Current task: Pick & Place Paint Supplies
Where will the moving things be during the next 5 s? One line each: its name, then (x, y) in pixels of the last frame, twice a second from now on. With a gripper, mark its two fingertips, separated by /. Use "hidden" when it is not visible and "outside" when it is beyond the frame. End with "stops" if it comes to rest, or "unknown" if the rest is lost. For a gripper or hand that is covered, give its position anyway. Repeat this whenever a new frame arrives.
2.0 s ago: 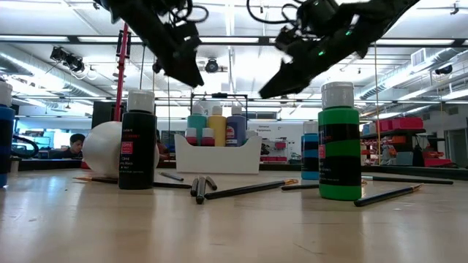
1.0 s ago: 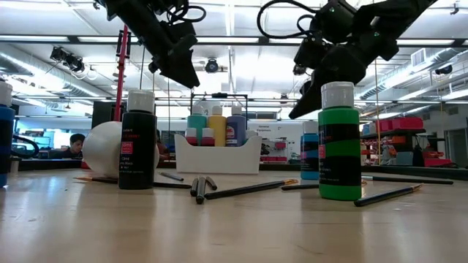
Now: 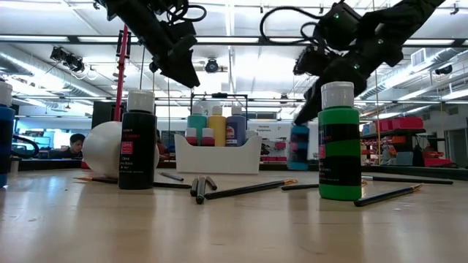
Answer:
light blue paint bottle: (299, 142) (257, 87) (258, 89) (257, 86) (256, 104) (254, 121) (255, 123) (255, 130) (250, 141) (251, 149) (252, 150)
robot's left gripper: (193, 86)/(198, 85) (193, 86)/(199, 85) (193, 86)/(198, 85) (193, 86)/(199, 85) (193, 86)/(199, 85) (203, 75)/(209, 72) (212, 60)/(219, 56) (209, 67)/(215, 64) (189, 31)/(194, 27) (182, 35)/(186, 31) (182, 34)/(187, 31)
robot's right gripper: (295, 122)/(292, 124) (263, 67)/(261, 69) (262, 74)/(263, 74) (261, 71)/(261, 72) (252, 88)/(253, 89) (257, 104)/(258, 105) (258, 105)/(259, 105) (259, 113)/(260, 114) (245, 128)/(248, 128) (248, 137)/(251, 137) (243, 133)/(249, 134)

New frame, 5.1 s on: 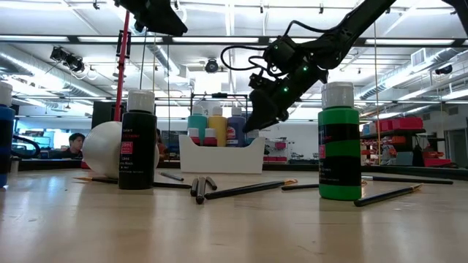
robot's left gripper: (182, 34)/(187, 31) (182, 34)/(187, 31) (182, 34)/(187, 31) (182, 34)/(187, 31) (182, 34)/(187, 31) (182, 34)/(187, 31) (180, 40)/(184, 38) (187, 44)/(185, 37) (192, 37)/(186, 31) (195, 25)/(189, 18) (195, 23)/(189, 15)
robot's right gripper: (243, 132)/(248, 132) (232, 113)/(237, 115) (232, 114)/(236, 115) (232, 114)/(236, 115) (233, 116)/(237, 118) (227, 113)/(231, 115) (225, 103)/(227, 107) outside/(252, 28) (309, 24)/(280, 48) (339, 67)/(306, 82) (340, 84)/(307, 96)

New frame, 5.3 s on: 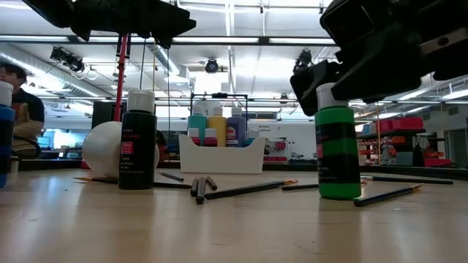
green paint bottle: (337, 143) (304, 95) (241, 72) (235, 123) (236, 138) (240, 146) stops
robot's left gripper: (195, 23)/(189, 15) (188, 9)/outside outside outside outside outside outside (180, 8)/outside (180, 22)/(175, 13) (163, 30)/(148, 17) (165, 55)/(143, 41)
robot's right gripper: (331, 93)/(304, 104) (301, 50)/(285, 59) (241, 54)/(245, 58) (225, 102)/(232, 103) (230, 121)/(237, 121) (232, 127)/(240, 126) (233, 126)/(241, 126) (221, 103)/(229, 103) (216, 73)/(224, 74) (208, 62)/(216, 65) (200, 48)/(207, 54)

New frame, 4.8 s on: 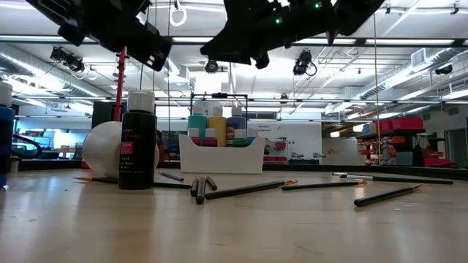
black paint bottle: (138, 142) (138, 142) (141, 142) (146, 142) (173, 126) (216, 84) (227, 115) (227, 140) (225, 148) stops
robot's left gripper: (163, 44)/(143, 30) (166, 76)/(141, 64) (165, 99)/(139, 87) (170, 110)/(148, 101) (181, 96)/(166, 89) (221, 52)/(219, 52) (227, 95)/(230, 96) (224, 126)/(228, 128) (218, 129)/(224, 132) (221, 113)/(226, 115) (194, 53)/(195, 49)
robot's right gripper: (201, 51)/(209, 56) (200, 48)/(207, 54) (200, 49)/(207, 55) (200, 49)/(207, 55) (200, 49)/(207, 55) (247, 47)/(254, 50) (265, 61)/(271, 63) (268, 64)/(274, 64) (268, 64)/(274, 64) (266, 63)/(272, 65) (263, 61)/(269, 65)

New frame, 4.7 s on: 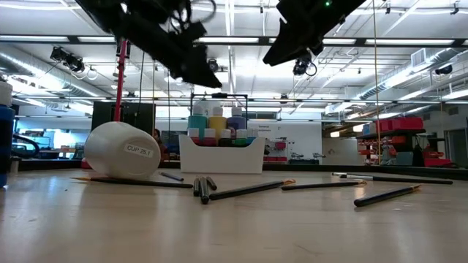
robot's left gripper: (217, 86)/(221, 85) (168, 45)/(161, 38) (76, 34)/(46, 20) outside (1, 67)/outside (73, 39)/(42, 25) (100, 23)/(54, 3) (30, 64)/outside (62, 74)/(27, 57) (23, 80)/outside (26, 106)/outside
robot's right gripper: (265, 62)/(270, 65) (263, 61)/(269, 65) (262, 63)/(267, 66) (253, 49)/(260, 55) (251, 45)/(258, 52) (250, 43)/(257, 51) (248, 40)/(255, 48) (237, 58)/(244, 65) (227, 58)/(233, 66) (225, 54)/(231, 62) (225, 54)/(231, 62)

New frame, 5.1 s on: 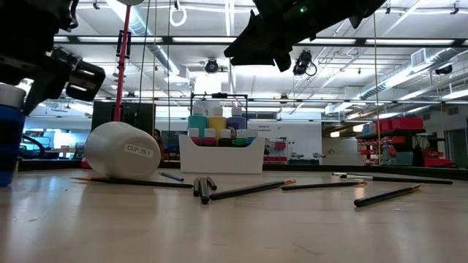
dark blue paint bottle: (7, 137) (7, 137) (104, 93) (189, 69) (199, 124) (203, 147) stops
robot's left gripper: (25, 111)/outside (23, 112)/outside (131, 43)/(114, 38) (197, 49)/(197, 47) (208, 112)/(212, 113) (206, 137)/(210, 138) (207, 135)/(213, 136) (207, 134)/(213, 136) (207, 120)/(214, 121) (206, 97)/(212, 96) (205, 99)/(211, 99)
robot's right gripper: (225, 54)/(231, 62) (225, 54)/(231, 62) (223, 48)/(229, 57) (223, 50)/(230, 58) (240, 80)/(245, 84) (240, 81)/(245, 84) (241, 83)/(247, 86) (246, 73)/(251, 77) (275, 62)/(275, 68) (343, 40)/(335, 53) outside/(389, 16)

